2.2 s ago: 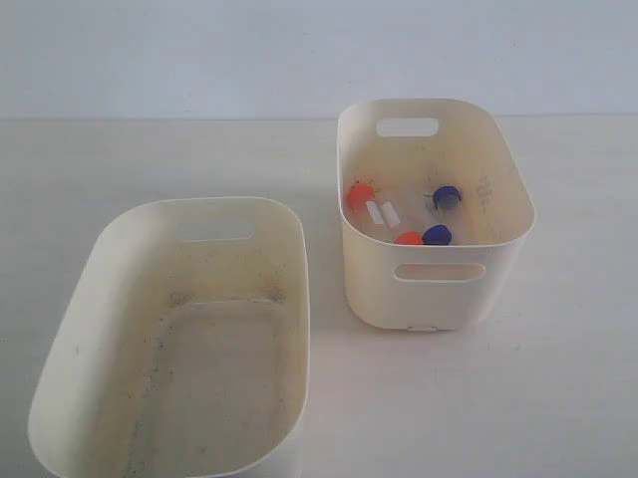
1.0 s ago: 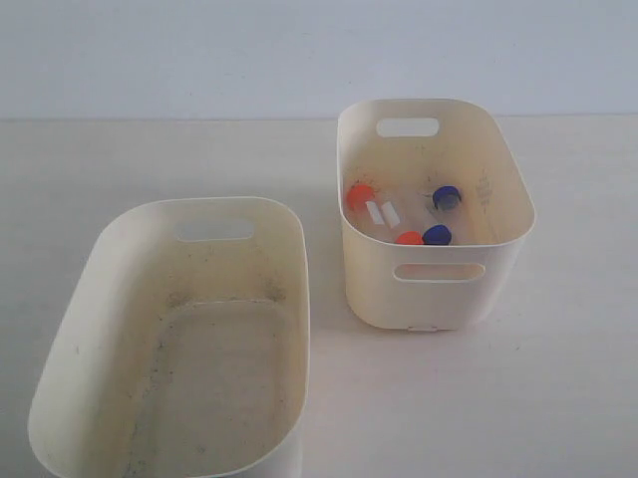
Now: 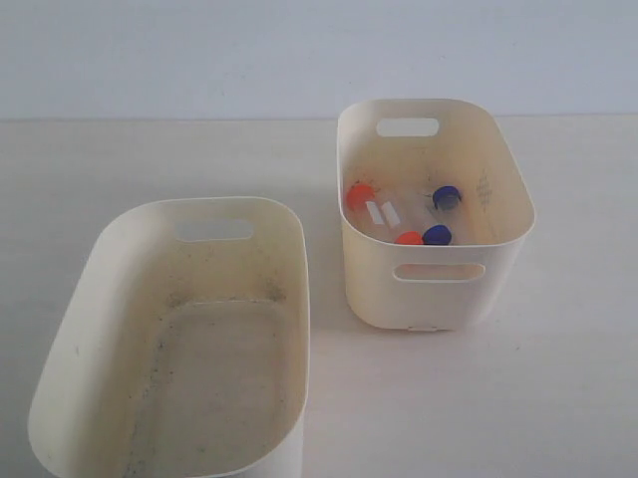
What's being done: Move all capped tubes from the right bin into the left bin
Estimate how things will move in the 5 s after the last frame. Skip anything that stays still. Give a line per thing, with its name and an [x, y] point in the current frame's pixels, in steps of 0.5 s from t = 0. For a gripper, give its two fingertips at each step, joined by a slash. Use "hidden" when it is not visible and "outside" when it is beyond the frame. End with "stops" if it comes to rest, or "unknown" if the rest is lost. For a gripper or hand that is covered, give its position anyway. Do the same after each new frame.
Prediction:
robot's right gripper: outside outside outside [526, 90]/[526, 90] [429, 91]/[429, 91] [402, 169]/[403, 169] [409, 193]/[409, 193] [410, 213]/[413, 213] [393, 213]/[428, 212] [388, 217]/[420, 215] [378, 240]/[423, 237]

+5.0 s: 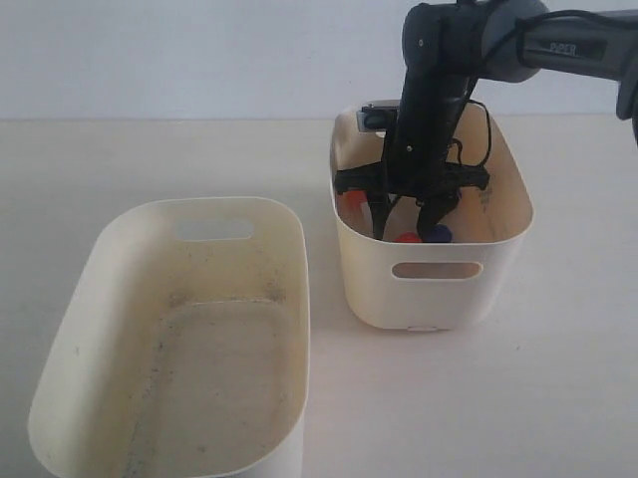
clear tube with orange cap: [401, 220] [402, 220] [403, 220] [414, 217] [411, 132] [341, 209] [255, 331] [222, 384] [225, 390] [241, 374] [254, 361]
clear tube with blue cap: [424, 217] [425, 217] [427, 217] [435, 219] [409, 220] [402, 220] stops
robot's right gripper: [378, 240]/[423, 237] [388, 239]/[424, 235] [388, 243]/[424, 239] [401, 241]/[430, 236] [391, 143]/[425, 141] [270, 189]/[309, 177] [192, 326]/[234, 294] [223, 300]/[224, 300] [347, 196]/[348, 196] [404, 133]/[404, 133] [402, 183]/[403, 183]

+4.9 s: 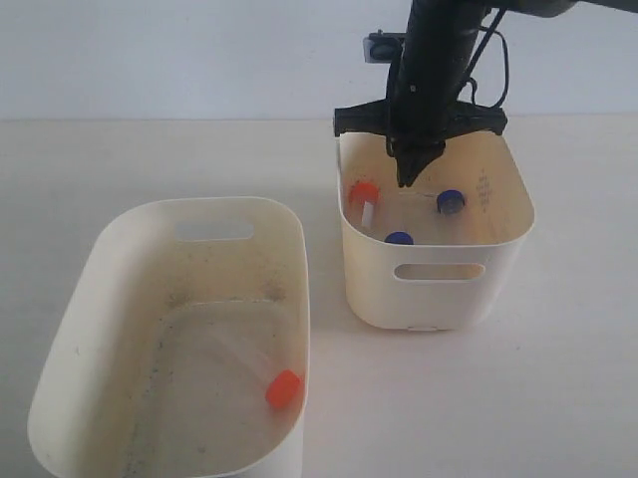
clear tube with blue cap: [402, 220] [402, 220] [401, 221] [398, 224] [398, 224] [400, 224] [406, 225] [410, 186] [414, 121] [347, 96] [233, 160]
robot's right gripper: [400, 181]/[400, 181] [413, 182]/[413, 182] [407, 201]/[407, 201] [403, 230]/[404, 230] [403, 220]/[403, 220] [378, 216]/[424, 217] [383, 244]/[421, 245] [387, 232]/[415, 233] [385, 129]/[417, 131] [313, 94]/[350, 95] [185, 157]/[230, 145]

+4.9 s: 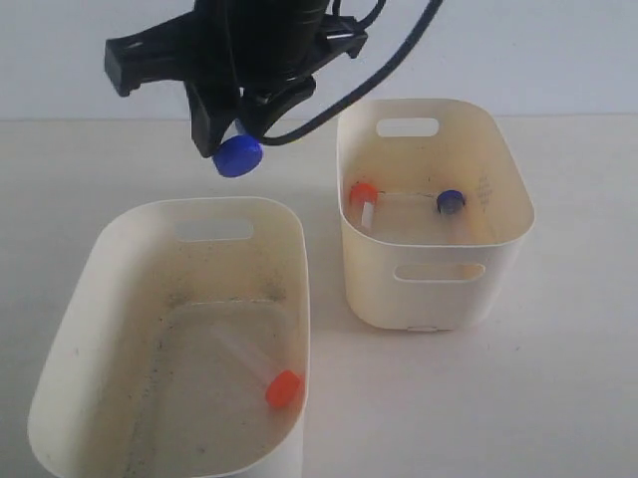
clear tube with blue cap: [230, 131] [245, 275] [210, 281] [143, 425] stops
robot's right gripper: [192, 148]/[237, 138] [229, 302]/[269, 285] [188, 306]/[237, 288] [228, 275]/[228, 275] [379, 106]/[379, 106] [408, 189]/[408, 189] [407, 230]/[408, 230] [399, 226]/[399, 226] [369, 214]/[412, 219] [352, 214]/[411, 226] [348, 198]/[404, 211]

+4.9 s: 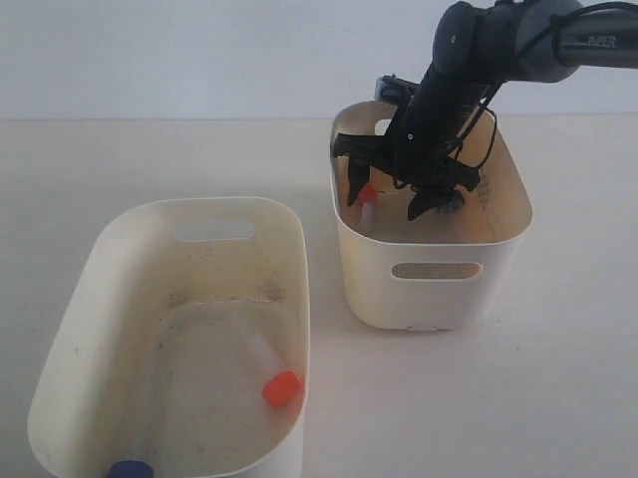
clear tube with orange cap: [363, 213] [363, 213] [363, 213] [377, 216] [386, 222] [393, 225] [395, 211] [352, 213] [278, 230] [205, 247] [215, 357]
robot's right gripper: [348, 199]/[404, 213] [348, 220]/[399, 234] [347, 226]/[385, 239] [342, 228]/[391, 243] [364, 240]/[390, 246] [368, 249]/[394, 254] [371, 239]/[399, 242] [383, 132]/[415, 135] [288, 154]/[322, 150] [154, 257]/[195, 235] [156, 279]/[192, 258]

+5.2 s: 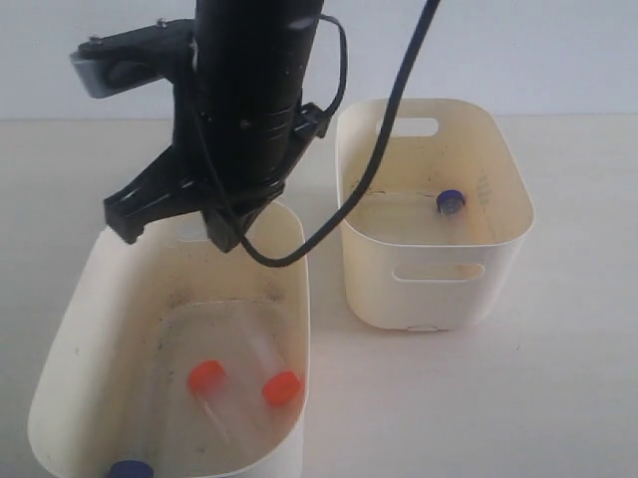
clear tube with orange cap: [227, 411] [200, 431] stops
clear tube with blue cap: [456, 220] [456, 220] [456, 220] [456, 220] [456, 220] [456, 220] [446, 223] [437, 227] [428, 230] [428, 230] [428, 211]
robot's right gripper: [210, 250]/[210, 249] [364, 143]/[364, 143] [419, 154]/[419, 154] [415, 215]/[415, 215] [415, 240]/[415, 240] [438, 230]/[438, 230] [422, 231]/[460, 223] [416, 255]/[479, 239] [420, 260]/[448, 256] [418, 259]/[446, 254] [412, 226]/[442, 223]

